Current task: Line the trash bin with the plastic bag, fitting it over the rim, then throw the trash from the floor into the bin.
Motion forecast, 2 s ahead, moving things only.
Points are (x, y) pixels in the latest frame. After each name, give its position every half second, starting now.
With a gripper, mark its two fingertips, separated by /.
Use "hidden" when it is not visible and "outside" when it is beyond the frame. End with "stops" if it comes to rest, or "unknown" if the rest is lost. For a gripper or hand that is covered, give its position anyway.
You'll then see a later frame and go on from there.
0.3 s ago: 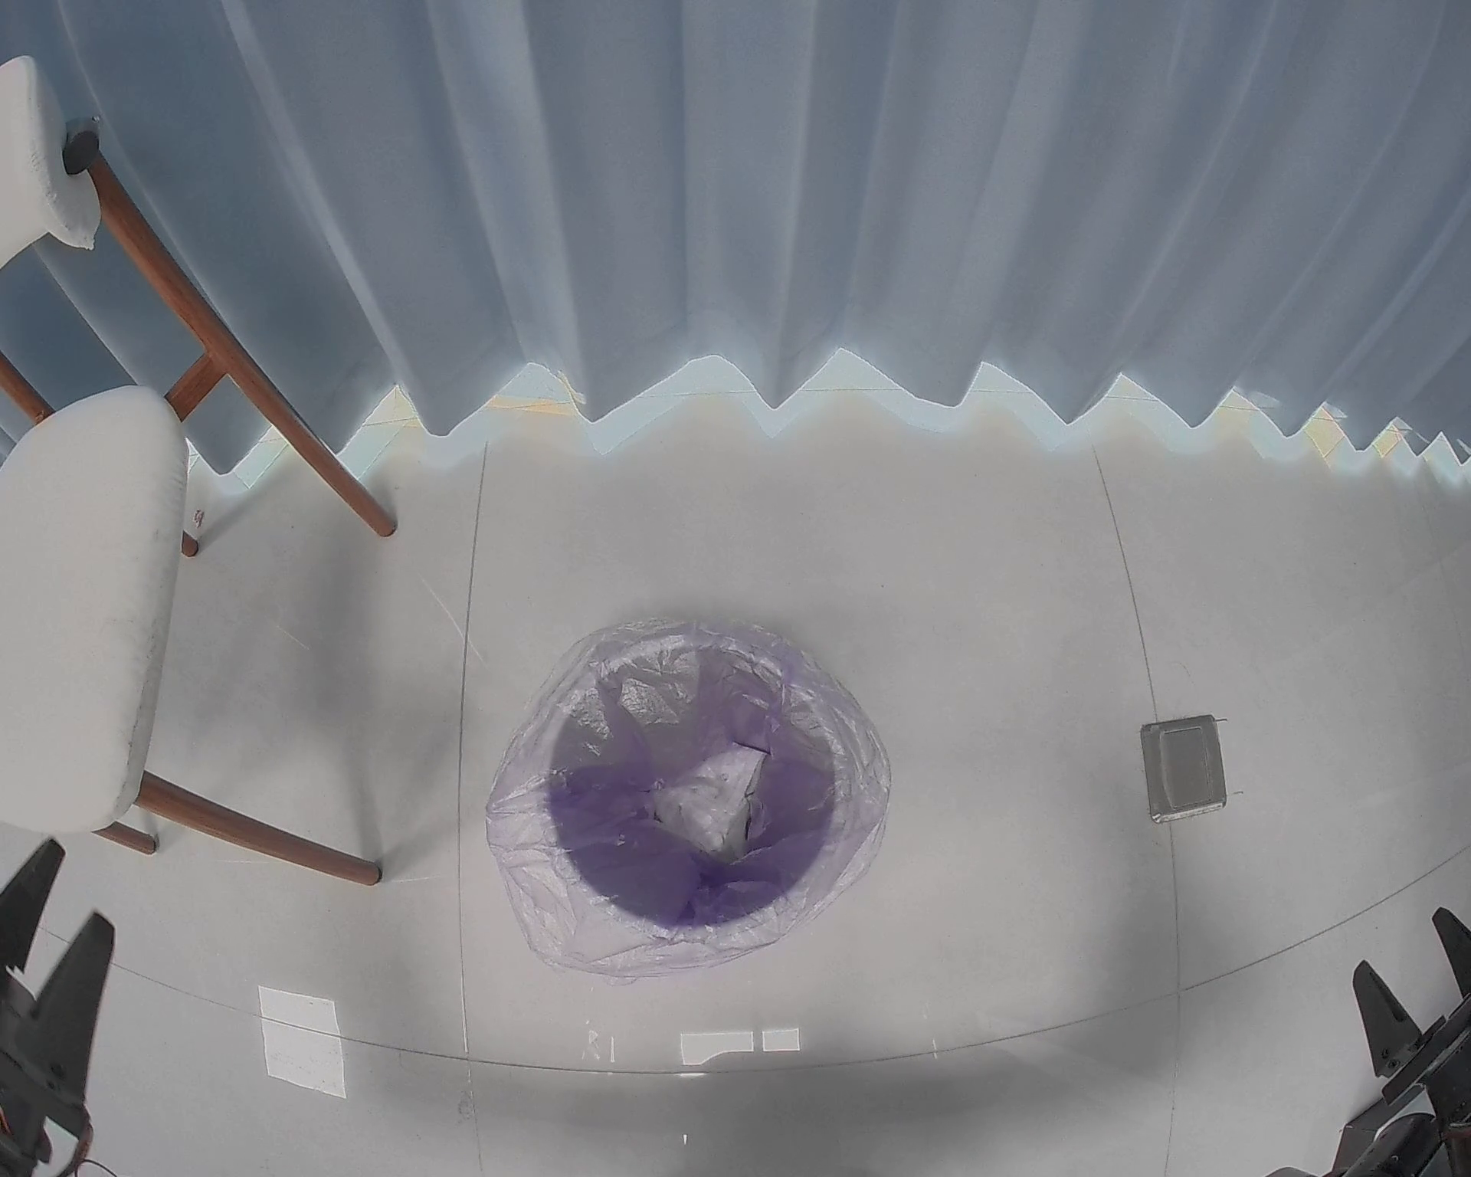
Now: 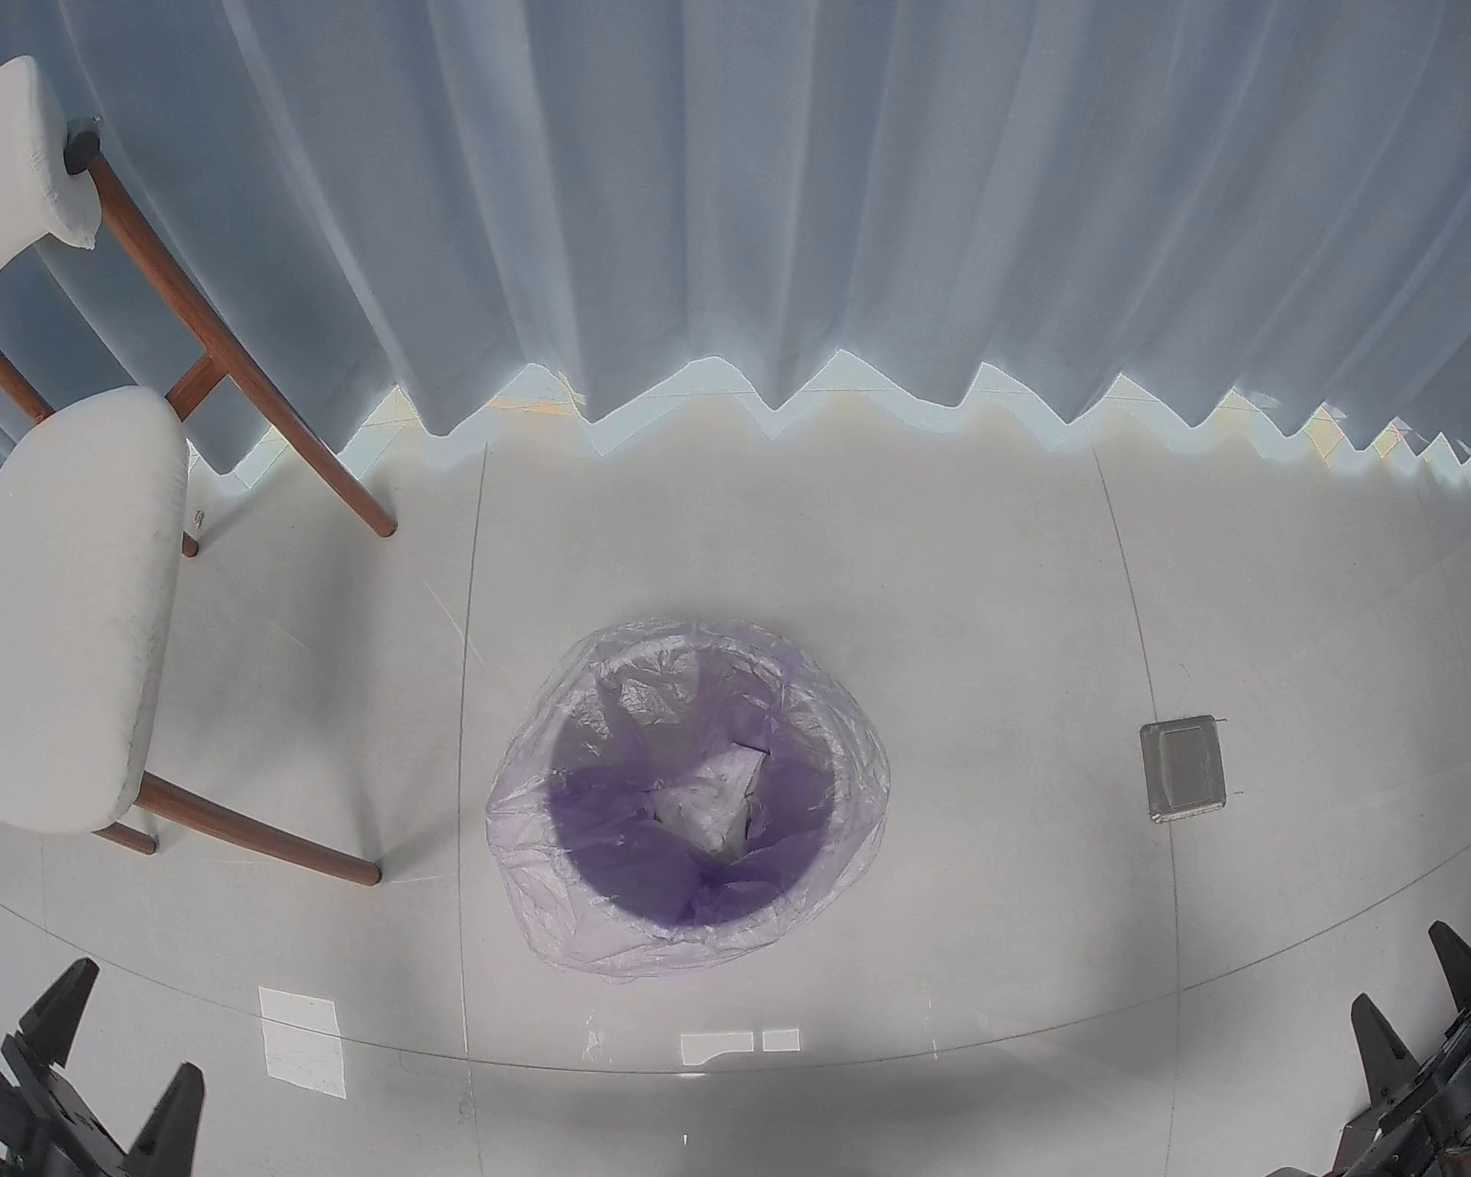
robot's left gripper: (94, 967)/(193, 1071) (47, 975)/(144, 1019) (43, 979)/(140, 1017) (71, 990)/(177, 1047) (71, 990)/(178, 1048)

